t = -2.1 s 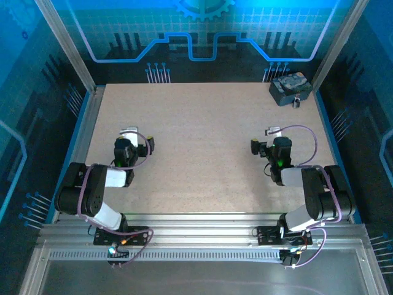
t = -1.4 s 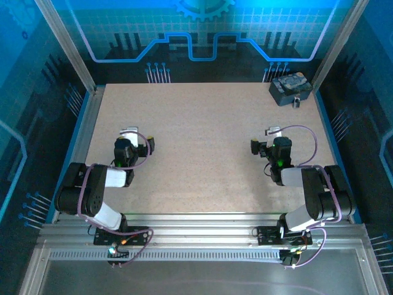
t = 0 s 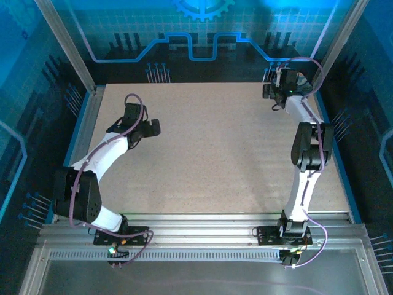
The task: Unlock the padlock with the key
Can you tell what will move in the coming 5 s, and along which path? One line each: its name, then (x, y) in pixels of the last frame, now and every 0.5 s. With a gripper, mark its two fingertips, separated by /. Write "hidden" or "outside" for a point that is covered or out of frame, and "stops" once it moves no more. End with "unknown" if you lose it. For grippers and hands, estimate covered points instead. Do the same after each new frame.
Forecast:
Starry Night tin box: (290, 88) (290, 88) (289, 90) (279, 98) (248, 117) (221, 132) (216, 134) (210, 137) (200, 138) (191, 137) (189, 137)
small silver padlock: hidden hidden hidden hidden (260, 128) (231, 146) (223, 150) (217, 154) (205, 156) (192, 156) (190, 155)
robot's left gripper: (133, 129)/(154, 126) (136, 131)/(158, 128) (140, 132)/(162, 130) (138, 129)/(160, 127) (135, 130)/(158, 128) (137, 140)/(158, 136) (141, 147)/(161, 141) (141, 150)/(161, 143) (141, 150)/(161, 143) (129, 152)/(149, 142) (89, 161)/(99, 148)
robot's right gripper: (268, 90)/(287, 90) (270, 93)/(288, 92) (268, 92)/(284, 89) (261, 103)/(275, 99) (233, 125)/(246, 118) (190, 143)/(203, 138) (221, 125)/(235, 126) (225, 135)/(235, 136) (214, 144)/(221, 146) (202, 142)/(210, 146) (205, 141)/(215, 142)

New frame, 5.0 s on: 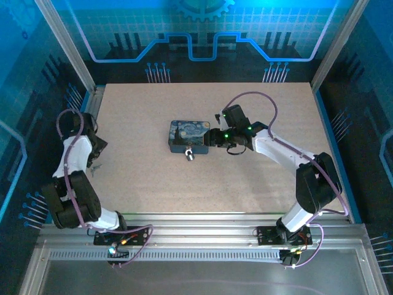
robot's left gripper: (89, 161)/(99, 148) (87, 171)/(94, 162) (90, 173)/(96, 166) (93, 171)/(97, 166) (98, 167)/(100, 165) (99, 164)/(102, 162) (94, 167)/(99, 163) (96, 168)/(98, 166) (97, 166)/(97, 166) (117, 146)/(117, 146) (182, 134)/(182, 134)
robot's right gripper: (206, 141)/(215, 142) (205, 145)/(214, 146) (206, 146)/(214, 147) (205, 147)/(214, 147) (205, 147)/(213, 148) (205, 149)/(213, 149) (204, 149)/(213, 150) (205, 150)/(213, 151) (205, 151)/(213, 152) (204, 151)/(212, 151) (219, 146)/(228, 147)

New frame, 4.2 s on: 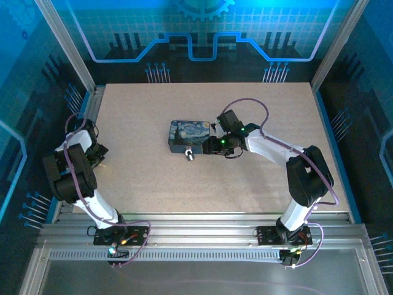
small keys on a ring: (99, 165) hidden hidden hidden (233, 165) (233, 165) (233, 165) (233, 165) (233, 163) (228, 164) (226, 170)
robot's left gripper: (98, 163)/(98, 163) (137, 137)/(137, 137) (212, 143)/(212, 143) (235, 167)/(236, 167) (218, 161)/(227, 162) (192, 162)/(201, 162) (185, 160)/(193, 159) (180, 158)/(188, 157) (181, 158)/(189, 157) (207, 157)/(212, 157) (219, 160)/(222, 163)
robot's right gripper: (204, 151)/(213, 152) (205, 150)/(213, 151) (234, 148)/(242, 150) (257, 162)/(265, 166) (242, 165)/(251, 168) (227, 161)/(235, 162) (229, 163)/(236, 163) (232, 163)/(236, 163) (231, 161)/(231, 161) (230, 160)/(230, 160) (228, 170)/(228, 170)

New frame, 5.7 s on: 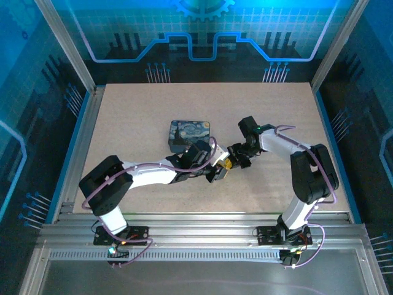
small keys on a ring: (225, 167) (225, 167) (226, 166) (226, 163) (229, 163) (229, 164) (228, 164) (230, 164) (226, 161) (221, 156) (214, 149)
robot's left gripper: (223, 168)/(226, 171) (222, 169)/(224, 171) (224, 168)/(225, 169) (223, 162)/(223, 162) (217, 158)/(217, 158) (211, 152)/(212, 153) (201, 154)/(202, 155) (200, 155)/(201, 155) (202, 156)/(203, 156) (208, 156)/(211, 155) (205, 150)/(210, 142)
robot's right gripper: (227, 166)/(227, 166) (226, 166)/(226, 166) (227, 165)/(227, 165) (228, 160)/(230, 164) (234, 152)/(238, 157) (226, 158)/(235, 161) (228, 163)/(235, 165) (228, 164)/(233, 164) (227, 162)/(227, 162) (221, 153)/(221, 153) (217, 143)/(217, 143)

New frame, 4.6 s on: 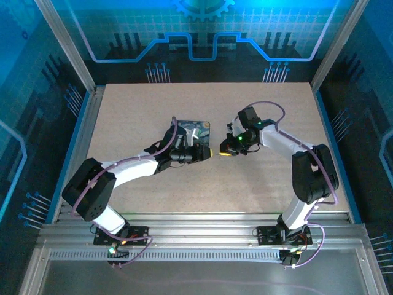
small keys on a ring: (220, 155) (213, 147) (207, 141) (205, 143) (204, 145) (202, 147) (200, 146) (206, 149) (210, 150) (207, 148) (206, 147)
robot's left gripper: (209, 154)/(212, 154) (205, 151)/(209, 142) (206, 147)/(208, 136) (206, 140)/(206, 140) (205, 141)/(205, 140) (203, 143)/(203, 142) (202, 142)/(202, 142) (198, 146)/(201, 139) (199, 145)/(203, 138) (202, 146)/(205, 141) (202, 145)/(205, 141)
robot's right gripper: (220, 153)/(220, 153) (216, 140)/(216, 140) (208, 137)/(208, 137) (207, 140)/(207, 140) (205, 141)/(209, 144) (202, 144)/(205, 148) (202, 145)/(203, 146) (208, 147)/(208, 147) (213, 151)/(213, 151) (211, 148)/(211, 148) (210, 147)/(210, 147)

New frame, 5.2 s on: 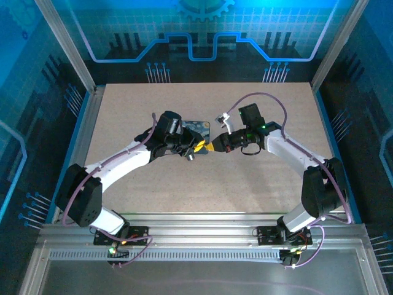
small keys on a ring: (205, 147) (206, 147) (206, 147) (208, 143) (209, 141) (211, 143) (208, 140) (209, 140) (209, 147) stops
robot's left gripper: (203, 144)/(204, 142) (203, 143)/(203, 143) (200, 141)/(200, 141) (204, 132)/(204, 132) (207, 134)/(207, 134) (207, 135)/(207, 135) (207, 132)/(207, 132) (204, 133)/(206, 131) (201, 138)/(206, 134) (203, 142)/(207, 138) (204, 142)/(206, 139)
robot's right gripper: (209, 147)/(209, 147) (209, 147)/(210, 147) (211, 146)/(215, 149) (209, 142)/(213, 145) (211, 138)/(215, 140) (211, 139)/(214, 140) (208, 141)/(209, 142) (210, 141)/(210, 141) (210, 148)/(210, 148) stops

